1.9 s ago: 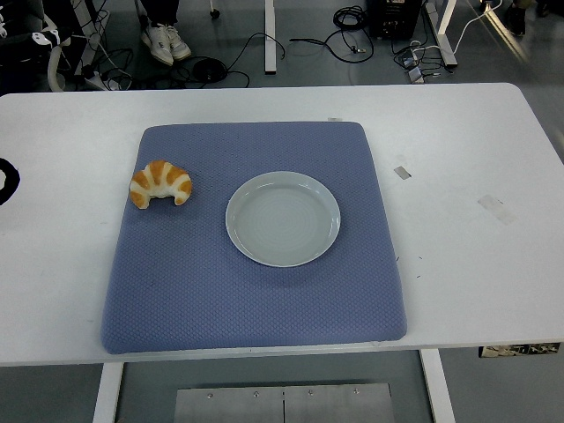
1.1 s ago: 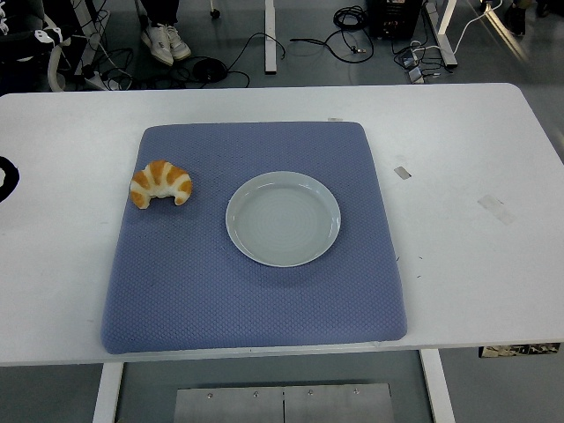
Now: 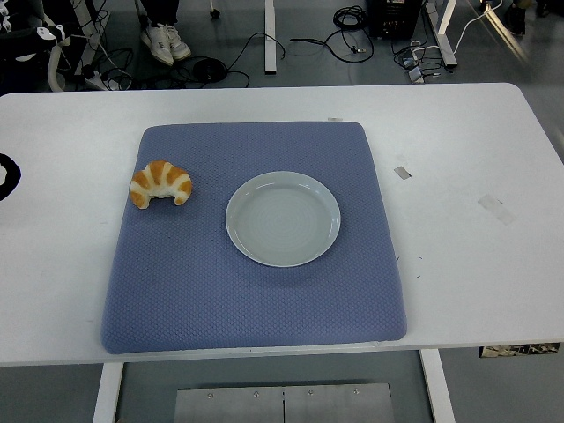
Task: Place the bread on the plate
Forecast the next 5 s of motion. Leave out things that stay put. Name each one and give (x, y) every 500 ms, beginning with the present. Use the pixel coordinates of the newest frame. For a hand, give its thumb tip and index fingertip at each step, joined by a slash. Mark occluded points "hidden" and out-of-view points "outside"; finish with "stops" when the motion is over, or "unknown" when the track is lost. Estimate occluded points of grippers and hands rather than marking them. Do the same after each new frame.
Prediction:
left robot hand: (70, 39)/(11, 28) (70, 37)/(9, 25) (70, 36)/(9, 25) (70, 36)/(9, 24) (70, 35)/(10, 24) (71, 40)/(14, 26) (133, 83)/(105, 13) (151, 141)/(135, 62) (159, 171)/(156, 97) (161, 191)/(167, 122) (159, 197)/(167, 131)

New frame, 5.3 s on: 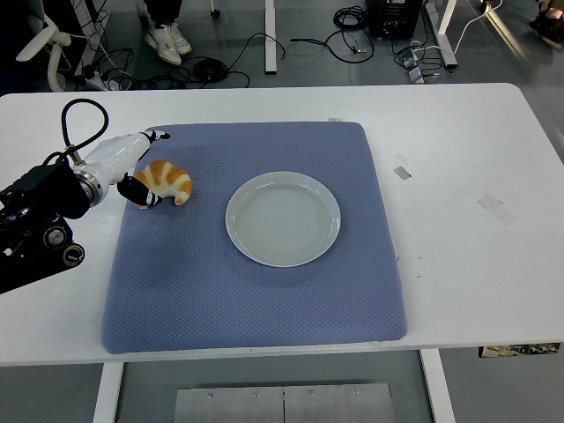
croissant bread: (160, 183) (162, 183) (164, 184) (162, 173) (180, 154) (241, 160) (262, 180) (268, 197) (270, 205) stops
left robot hand: (161, 200)/(170, 136) (160, 198)/(170, 141) (164, 196)/(174, 157) (164, 185)/(173, 154) (182, 166)/(191, 134) (241, 172)/(254, 140) (262, 192)/(277, 162) (267, 209)/(284, 180) (268, 221)/(289, 178) (265, 202)/(283, 135) (255, 133)/(254, 59)

